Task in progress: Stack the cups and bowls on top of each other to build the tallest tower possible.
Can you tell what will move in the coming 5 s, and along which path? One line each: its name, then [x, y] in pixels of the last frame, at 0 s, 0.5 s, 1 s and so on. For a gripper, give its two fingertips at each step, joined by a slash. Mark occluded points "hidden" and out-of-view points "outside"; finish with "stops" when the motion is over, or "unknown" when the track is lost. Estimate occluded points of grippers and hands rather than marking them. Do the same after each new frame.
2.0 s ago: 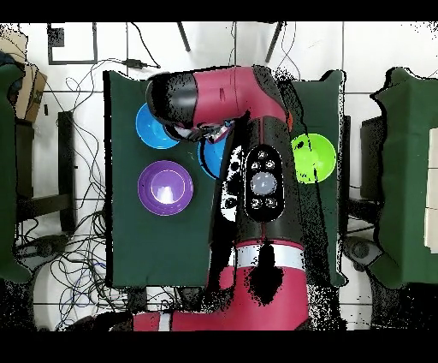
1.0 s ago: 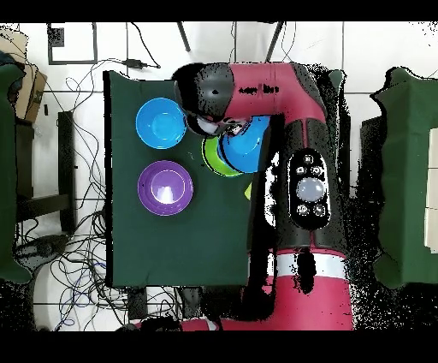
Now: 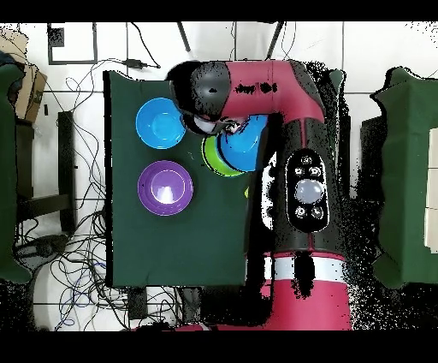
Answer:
blue bowl: [249, 142] [240, 143] [232, 143] [235, 140] [235, 138] [238, 140] [239, 142] hidden hidden [243, 153] [244, 153]
gripper: [230, 121]/[230, 121] [219, 122]/[219, 122] [214, 123]/[214, 123] [218, 122]/[218, 122] [221, 126]/[221, 126] [221, 127]/[221, 127] [224, 130]/[224, 130] [221, 138]/[221, 138] [220, 144]/[220, 144] [226, 143]/[226, 143] [228, 144]/[228, 144]

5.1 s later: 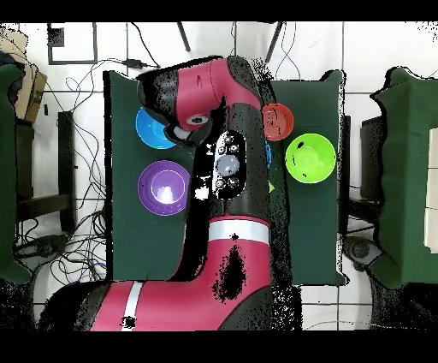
blue bowl: [244, 153] [243, 152] [240, 149] [236, 146] [235, 146] [237, 147] [240, 148] [239, 148] [235, 148] stops
gripper: [227, 144]/[227, 144] [227, 143]/[227, 143] [225, 137]/[225, 137] [220, 134]/[220, 134] [220, 134]/[220, 134] [222, 134]/[222, 134] [226, 135]/[226, 135] [224, 135]/[224, 135] [220, 135]/[220, 135] stops

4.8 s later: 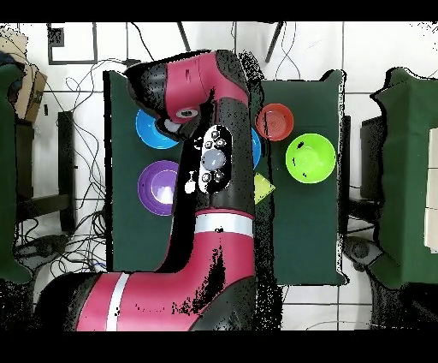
gripper: [219, 136]/[219, 136] [219, 137]/[219, 137] [219, 137]/[219, 137] [218, 137]/[218, 137] [212, 134]/[223, 141] [212, 134]/[223, 141] [211, 134]/[222, 141] [210, 130]/[221, 136] [208, 124]/[220, 130] [206, 118]/[217, 125] [204, 110]/[216, 118]

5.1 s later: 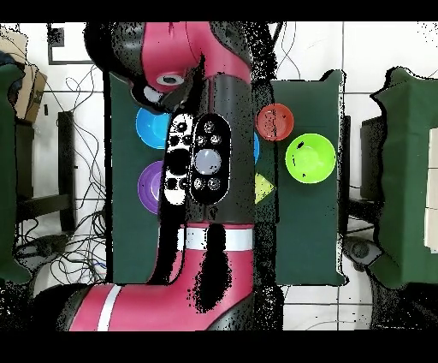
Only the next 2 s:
gripper: [204, 107]/[216, 115] [202, 93]/[215, 102] [199, 81]/[212, 91] [196, 77]/[209, 87] [188, 63]/[202, 73]

